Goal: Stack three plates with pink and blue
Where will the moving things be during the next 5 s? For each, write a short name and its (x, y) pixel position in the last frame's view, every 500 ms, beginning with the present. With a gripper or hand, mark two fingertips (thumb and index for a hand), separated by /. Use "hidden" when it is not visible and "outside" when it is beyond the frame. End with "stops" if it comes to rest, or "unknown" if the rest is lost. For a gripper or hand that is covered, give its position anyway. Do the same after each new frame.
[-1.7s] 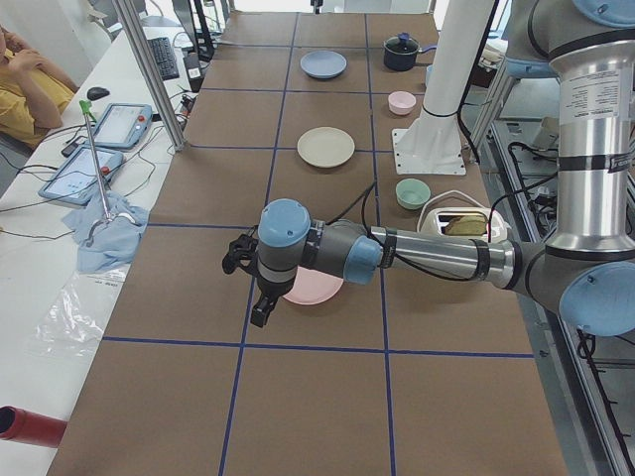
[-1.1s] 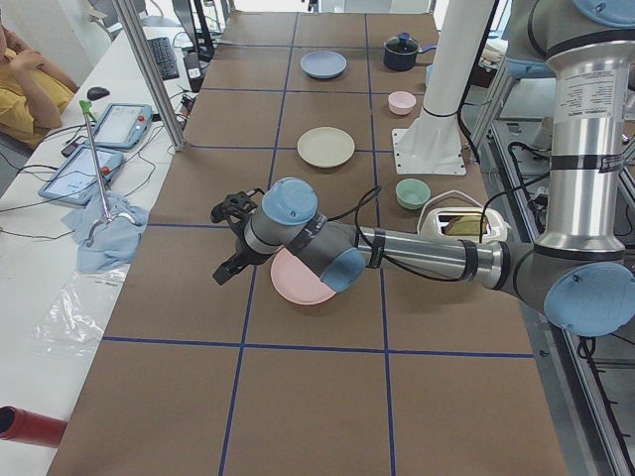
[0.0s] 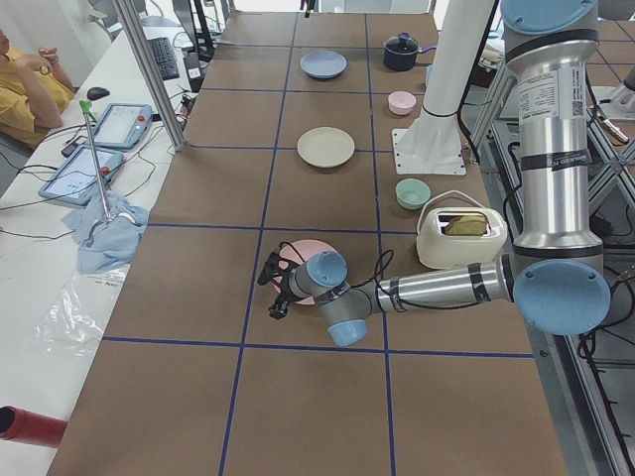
pink plate: (308, 272) (309, 268) (311, 264) (312, 260) (306, 210) (311, 162) (318, 145) (323, 146) stops
person's left hand (image left): (41, 61)/(50, 66) (37, 59)/(45, 61) (32, 56)/(40, 56) (28, 53)/(35, 51) (32, 51)/(39, 49) (33, 49)/(40, 48) (36, 52)/(43, 52) (42, 57)/(49, 59) (43, 55)/(50, 57) (36, 52)/(44, 53) (30, 54)/(37, 53)
person's right hand (image right): (44, 55)/(39, 49) (41, 55)/(36, 54) (39, 56)/(34, 59) (36, 57)/(32, 64) (38, 56)/(34, 62) (39, 55)/(35, 60) (38, 54)/(33, 55) (36, 52)/(29, 48) stops
robot's left gripper: (272, 308)/(284, 282) (289, 306)/(297, 287) (298, 301)/(299, 297) (299, 290)/(299, 288) (298, 238)/(299, 237) (302, 177)/(302, 175) (320, 159)/(320, 158) (324, 160)/(324, 158) (312, 164)/(317, 149) (289, 189)/(304, 172) (282, 200)/(299, 183)
robot's right gripper: (305, 20)/(300, 13) (306, 21)/(301, 14) (306, 21)/(302, 14) (307, 21)/(302, 14) (307, 21)/(302, 14) (307, 21)/(302, 14) (307, 21)/(302, 14) (307, 21)/(302, 14) (307, 27)/(303, 20) (314, 45)/(312, 38) (324, 50)/(323, 44)

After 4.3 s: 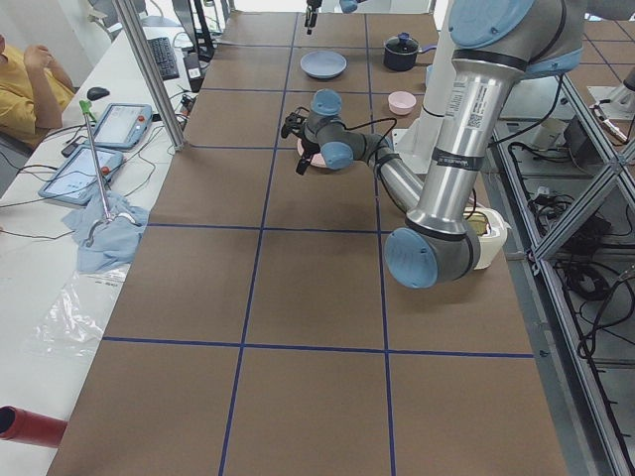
blue plate: (323, 64) (323, 64) (323, 64) (323, 64) (325, 66) (319, 68) (300, 72) (306, 99) (321, 129) (324, 138) (325, 143)
person's left hand (image left): (42, 52)/(50, 54) (31, 53)/(38, 53) (30, 54)/(37, 53) (37, 55)/(44, 57) (39, 54)/(47, 56) (35, 53)/(42, 53) (31, 52)/(38, 50) (37, 56)/(44, 57) (43, 60)/(52, 65) (38, 55)/(46, 56) (34, 52)/(41, 51)
robot's left gripper: (300, 174)/(311, 156) (283, 198)/(300, 181) (282, 200)/(298, 183) (281, 200)/(298, 183) (281, 200)/(298, 183) (275, 200)/(292, 182) (264, 225)/(278, 203) (260, 259)/(275, 236) (262, 265)/(277, 242) (264, 268)/(278, 244) (265, 271)/(279, 247)
robot's right gripper: (308, 37)/(306, 30) (320, 48)/(319, 41) (326, 53)/(325, 47) (328, 56)/(327, 50) (325, 57)/(324, 56) (318, 57)/(318, 56) (295, 62)/(295, 61) (298, 88)/(298, 88) (319, 112)/(319, 111) (323, 119)/(323, 119) (321, 114)/(321, 107)

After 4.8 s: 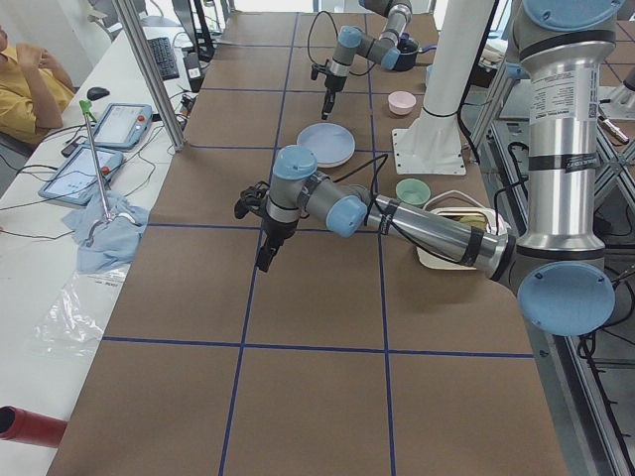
robot's left gripper: (264, 269)/(278, 245) (273, 281)/(286, 255) (284, 325)/(296, 294) (297, 355)/(306, 320) (297, 349)/(302, 313) (298, 341)/(302, 305) stops
robot's right gripper: (323, 119)/(323, 115) (311, 97)/(311, 87) (287, 57)/(284, 46) (285, 27)/(280, 17) (309, 16)/(306, 7) (317, 11)/(315, 2) stops

